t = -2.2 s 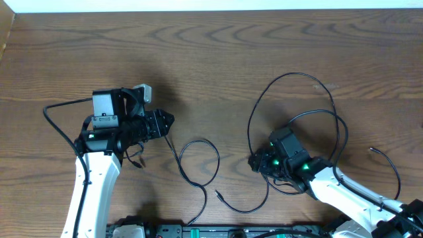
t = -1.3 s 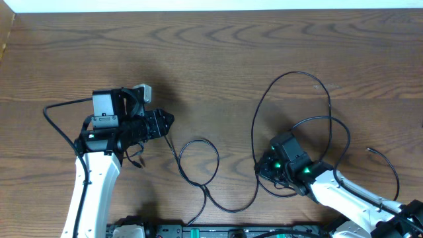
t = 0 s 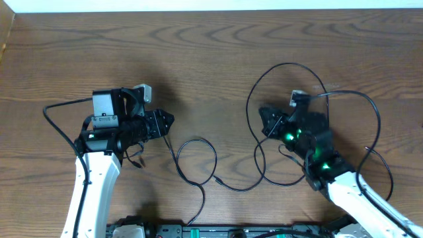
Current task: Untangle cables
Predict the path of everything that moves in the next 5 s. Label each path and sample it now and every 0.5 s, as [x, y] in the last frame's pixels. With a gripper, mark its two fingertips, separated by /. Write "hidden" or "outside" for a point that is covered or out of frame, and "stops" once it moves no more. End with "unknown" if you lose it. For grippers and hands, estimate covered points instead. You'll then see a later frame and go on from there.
robot's right gripper: [260, 108]/[260, 108] [282, 159]/[298, 169] [287, 161]/[305, 178] [295, 166]/[315, 186] [295, 163]/[308, 181] [305, 171]/[305, 171] [302, 146]/[302, 146] [329, 115]/[336, 121] [303, 150]/[332, 166] [291, 136]/[311, 146] [291, 136]/[307, 144]

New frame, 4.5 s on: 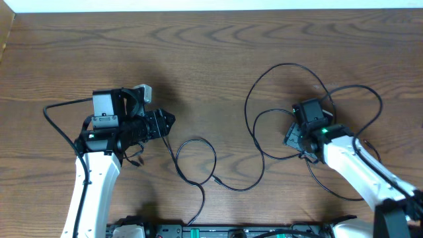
long black cable: [297, 134] [297, 134] [297, 134] [297, 134] [297, 134] [297, 134] [296, 135] [293, 132] [287, 117] [319, 110] [327, 111]
robot's right gripper: [291, 136]/[311, 146] [291, 136]/[307, 144] [289, 135]/[307, 142] [295, 134]/[316, 143] [303, 150]/[325, 162] [293, 144]/[314, 156] [291, 148]/[311, 160] [300, 147]/[300, 147] [301, 94]/[301, 94] outside outside

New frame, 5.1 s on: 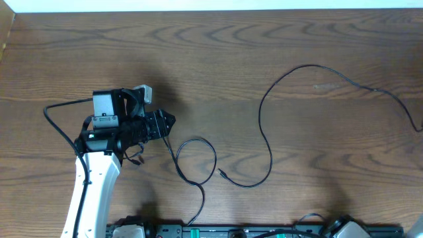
long black cable: [327, 111] [332, 117] [337, 124] [336, 125] [336, 125] [336, 125] [336, 125] [336, 124] [362, 123] [384, 137] [384, 148]
robot's right gripper: outside outside outside [355, 52]/[351, 71] [266, 110]/[291, 120] [256, 141]/[281, 135] [259, 152]/[275, 147] [267, 148]/[267, 148] [326, 90]/[326, 90] outside outside

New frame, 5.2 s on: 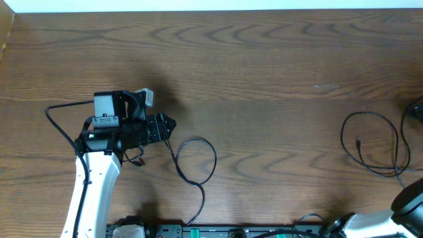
long black cable: [382, 148] [382, 148] [382, 148] [383, 148] [389, 147] [393, 140] stops
robot's right gripper: [413, 115]/outside [374, 129]/[401, 152] [339, 131]/[367, 142] [339, 142]/[371, 146] [360, 136]/[360, 136] [370, 121]/[370, 121] outside [383, 121]/[404, 149] [392, 129]/[409, 162] [383, 145]/[397, 176] [387, 145]/[400, 174]

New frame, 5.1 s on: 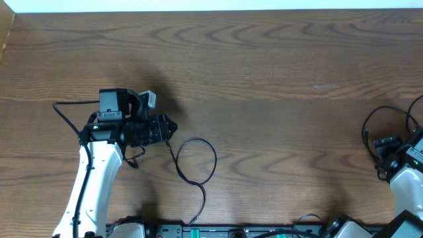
long black cable: [396, 140] [396, 140] [388, 135] [388, 137] [390, 139] [391, 140] [394, 140] [398, 138] [400, 130] [402, 127] [401, 140]
robot's right gripper: [388, 144]/[401, 173] [387, 148]/[398, 172] [392, 152]/[392, 152] outside outside [406, 129]/[416, 162] [399, 147]/[411, 178] [404, 163]/[404, 163] [414, 126]/[414, 126] outside outside

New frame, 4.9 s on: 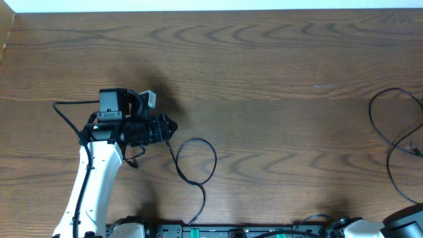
long black cable: [401, 140] [401, 140] [401, 140] [401, 139] [406, 133] [411, 127] [414, 122] stops
short black cable: [192, 170] [192, 170] [192, 170] [192, 170] [192, 170] [192, 170] [192, 170] [192, 170] [192, 170] [205, 171] [233, 173]
robot's left gripper: [161, 129]/[175, 126] [161, 129]/[175, 126] [161, 130]/[175, 126] [161, 130]/[175, 127] [161, 131]/[175, 127] [161, 131]/[175, 127] [161, 131]/[175, 128] [161, 130]/[175, 127] [156, 120]/[170, 118] [192, 115]/[206, 119] [245, 66]/[259, 76]
robot's right gripper: outside [395, 111]/[407, 142] [366, 132]/[366, 132] [373, 134]/[373, 134] [388, 131]/[388, 131] outside outside [379, 115]/[393, 140] [329, 109]/[354, 117] [289, 145]/[315, 140] [271, 168]/[295, 156]

